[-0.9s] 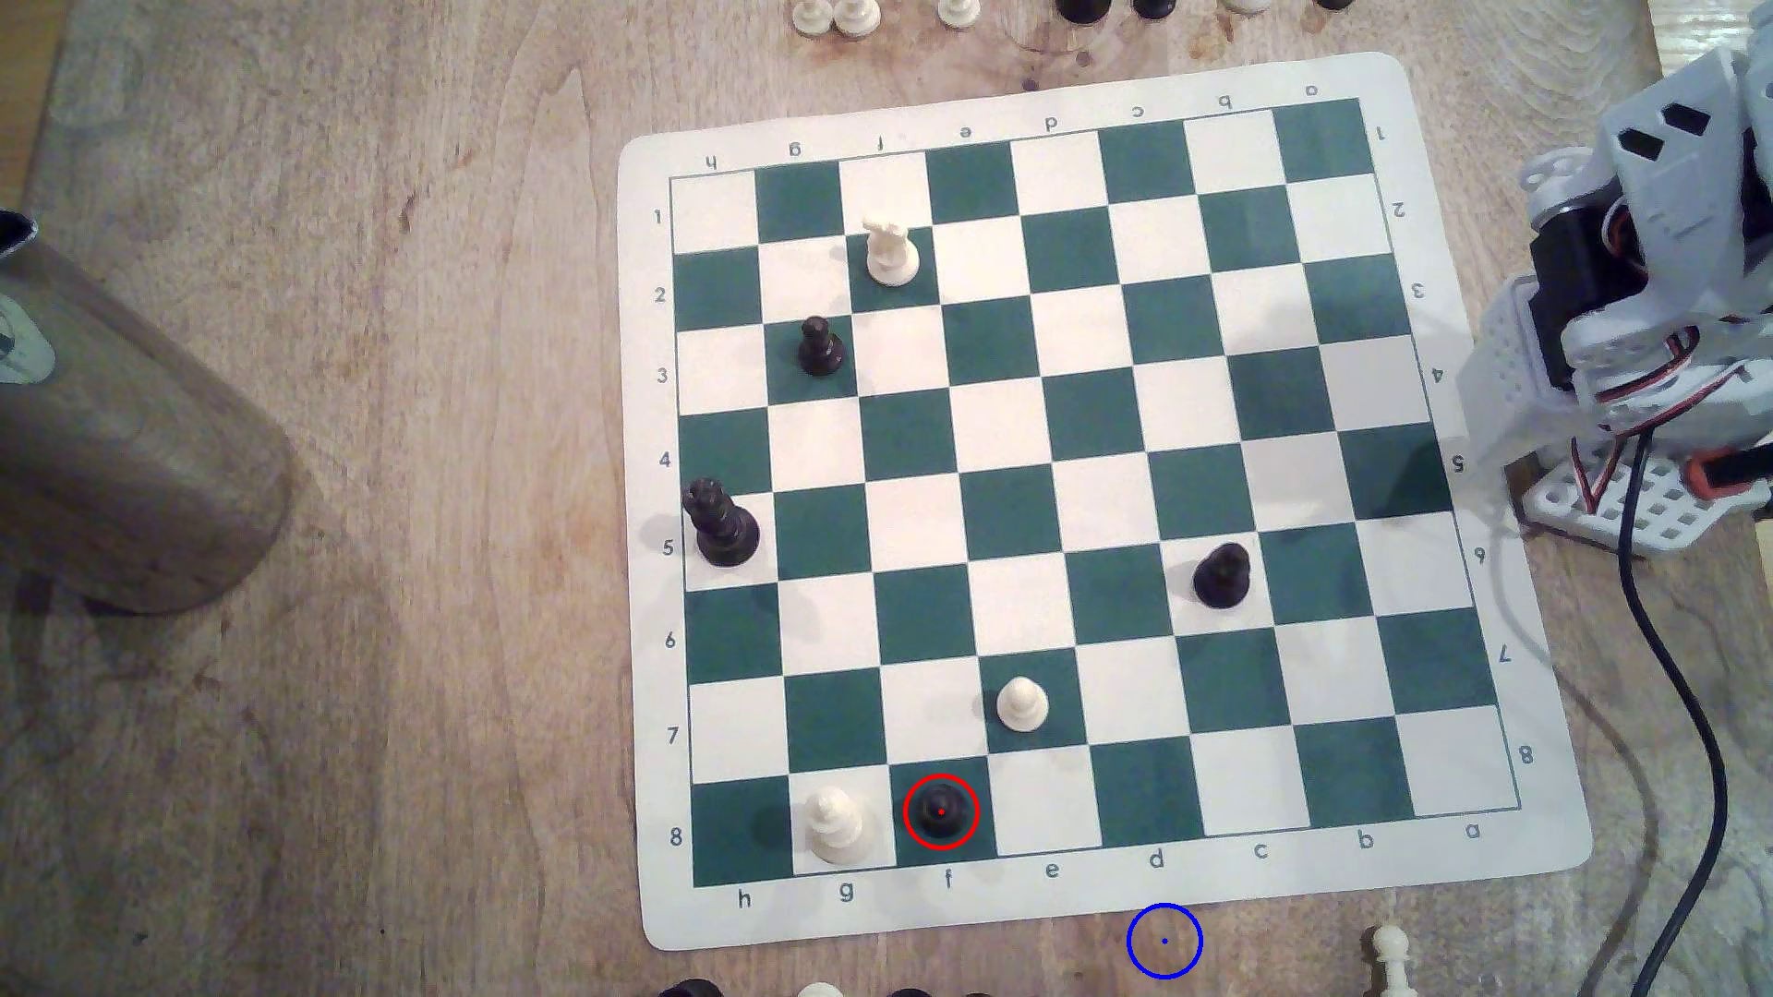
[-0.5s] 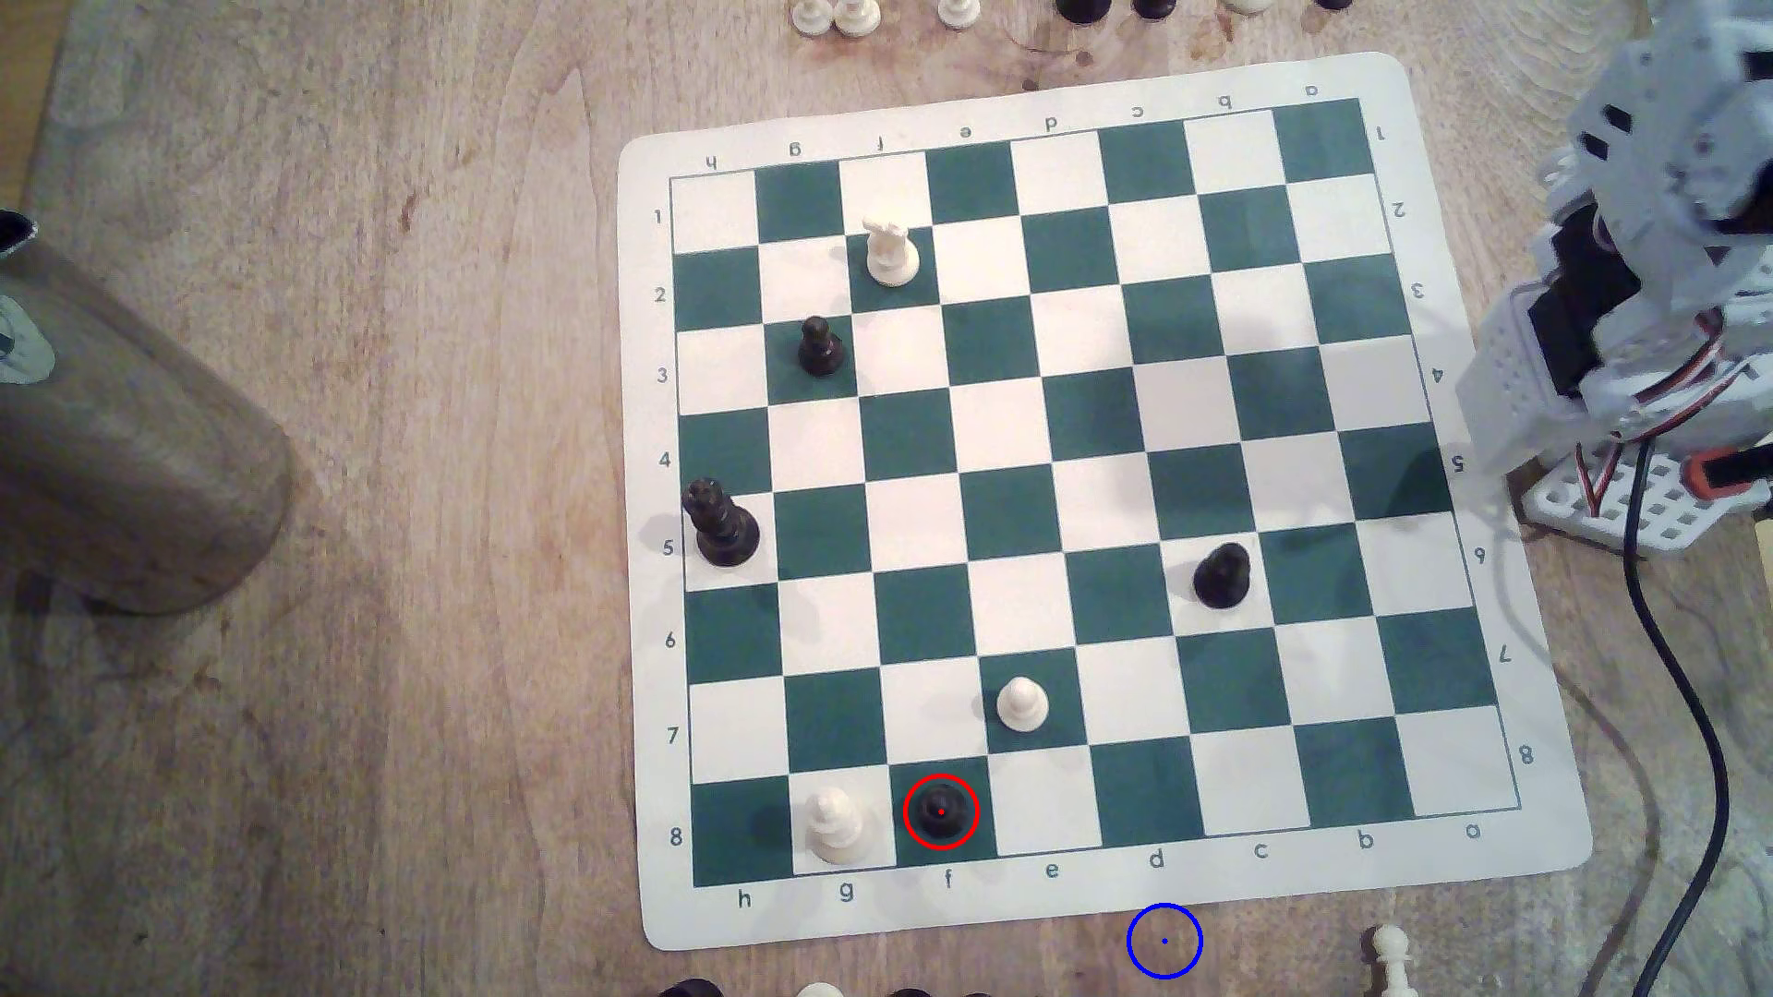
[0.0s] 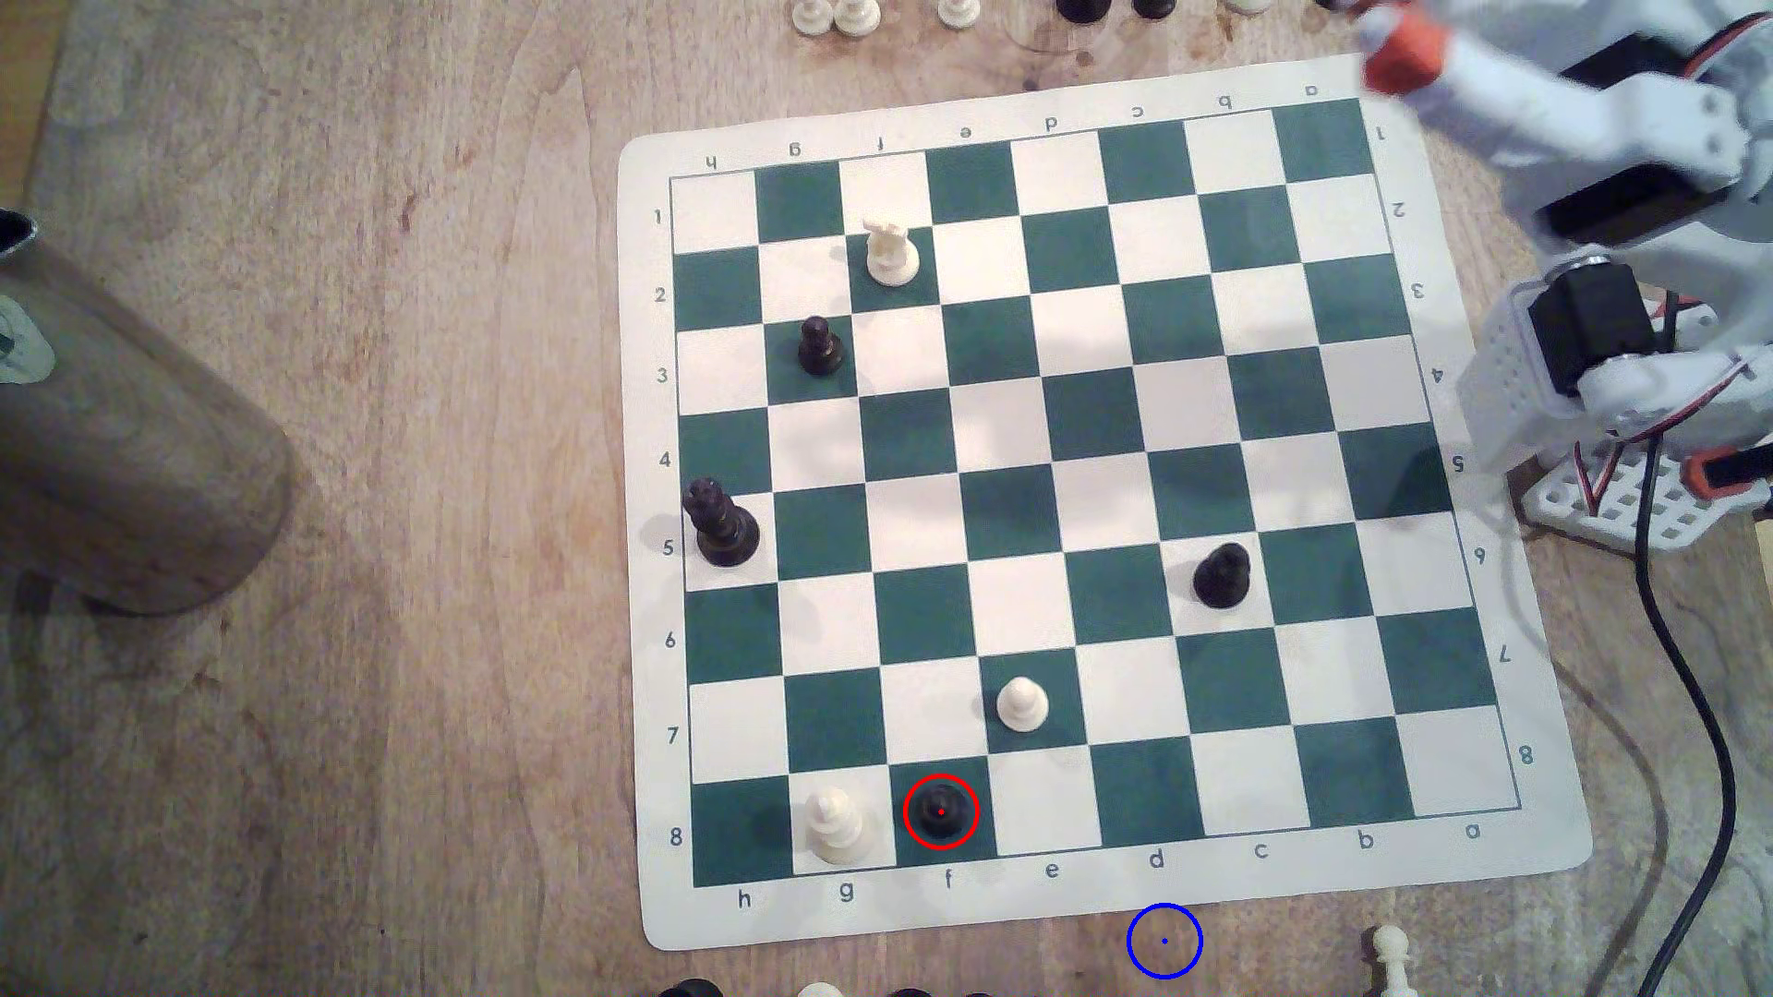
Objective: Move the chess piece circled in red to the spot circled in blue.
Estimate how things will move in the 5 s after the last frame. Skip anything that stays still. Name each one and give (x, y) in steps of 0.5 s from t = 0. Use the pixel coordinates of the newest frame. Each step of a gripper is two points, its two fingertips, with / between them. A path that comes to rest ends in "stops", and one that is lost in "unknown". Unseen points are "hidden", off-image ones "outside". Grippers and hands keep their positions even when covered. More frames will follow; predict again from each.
black chess pawn: (942, 811) (942, 811) (942, 811) (942, 811) (942, 811) (942, 811) (942, 811) (942, 811) (942, 811) (1086, 859) (1172, 936)
gripper: (1290, 45)/(1290, 46) (1099, 415)/(1111, 440) (1054, 634)/(1092, 686) (975, 718)/(1008, 763) (957, 769)/(989, 814) (923, 796)/(949, 833) (921, 802)/(940, 830) (922, 803)/(935, 822) (931, 808)/(942, 823) (1071, 844)/(1085, 860) (1160, 935)/(1176, 949)

